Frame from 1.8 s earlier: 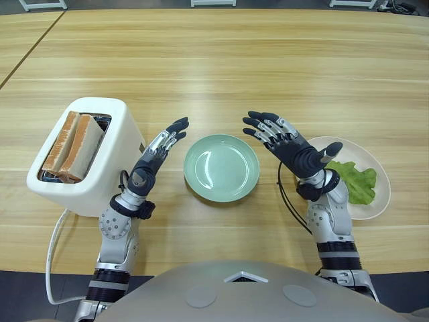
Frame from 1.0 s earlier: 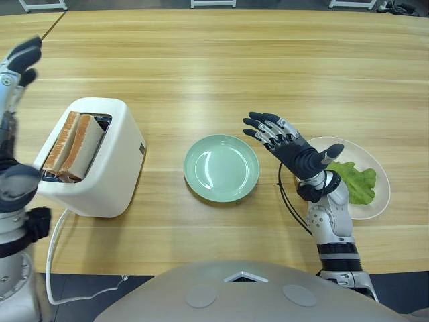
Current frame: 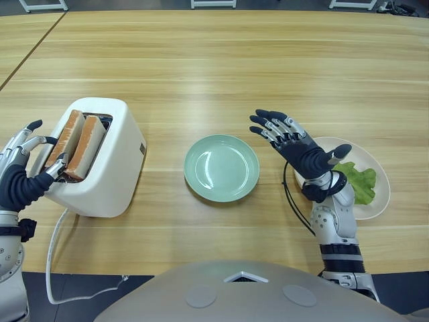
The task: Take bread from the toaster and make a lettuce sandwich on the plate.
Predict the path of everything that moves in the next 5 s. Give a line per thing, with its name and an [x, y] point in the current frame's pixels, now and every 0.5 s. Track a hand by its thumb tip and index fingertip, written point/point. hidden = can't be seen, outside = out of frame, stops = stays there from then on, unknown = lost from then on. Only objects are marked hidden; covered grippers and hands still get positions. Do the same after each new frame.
slice of white bread: [70, 143] [69, 146] [72, 145] [51, 129] [141, 140] [233, 156] [225, 162] [221, 166] stops
green lettuce leaf: [346, 180] [346, 180] [346, 180] [346, 180] [346, 180] [346, 180] [349, 179] [349, 176] [292, 162] [238, 159] [228, 162]
left robot hand: [65, 155]/[58, 141] [62, 157]/[57, 145] [71, 170]/[58, 143] [43, 141]/[27, 125] [130, 145]/[126, 131] [224, 160]/[231, 141] [225, 182]/[227, 141] [220, 187]/[215, 134] [207, 174]/[195, 114] [171, 163]/[162, 88] [126, 158]/[103, 95]
right robot hand: [351, 147]/[269, 113] [352, 148]/[269, 113] [352, 148]/[269, 113] [352, 148]/[269, 113] [352, 147]/[290, 106] [348, 150]/[312, 105] [337, 164]/[322, 136] [331, 170]/[327, 154] [278, 157]/[271, 145] [225, 163]/[214, 150] [227, 168]/[209, 141]

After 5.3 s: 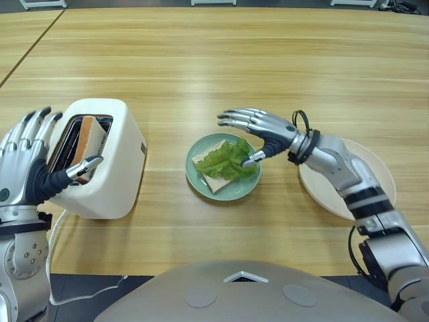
slice of white bread: [221, 166] [221, 166] [221, 166] [221, 166] [221, 164] [221, 161] [219, 154] [215, 137] [212, 121] stops
slice of white bread: [88, 150] [83, 128] [70, 78] [198, 110] [227, 140] [224, 150] [220, 146] [216, 130] [213, 113] stops
green lettuce leaf: [228, 160] [228, 160] [228, 160] [228, 160] [229, 160] [229, 158] [228, 150] [224, 133] [220, 117] [219, 113] [219, 113]
green plate: [223, 167] [223, 167] [223, 167] [223, 167] [224, 165] [224, 163] [222, 155] [218, 139] [214, 122] stops
left robot hand: [103, 158]/[62, 114] [90, 142]/[67, 119] [62, 91]/[48, 70] [189, 116]/[187, 99] [218, 149]/[220, 134] [214, 170]/[214, 147] [212, 178]/[209, 151] [212, 167]/[210, 146] [211, 157]/[211, 142] [192, 168]/[201, 129] [156, 168]/[188, 124]
right robot hand: [242, 164]/[219, 123] [255, 168]/[233, 125] [260, 164]/[241, 121] [270, 153]/[256, 111] [269, 153]/[256, 113] [268, 168]/[250, 128] [262, 179]/[243, 144] [248, 174]/[234, 148] [233, 169]/[226, 152] [259, 164]/[234, 126] [287, 150]/[243, 113]

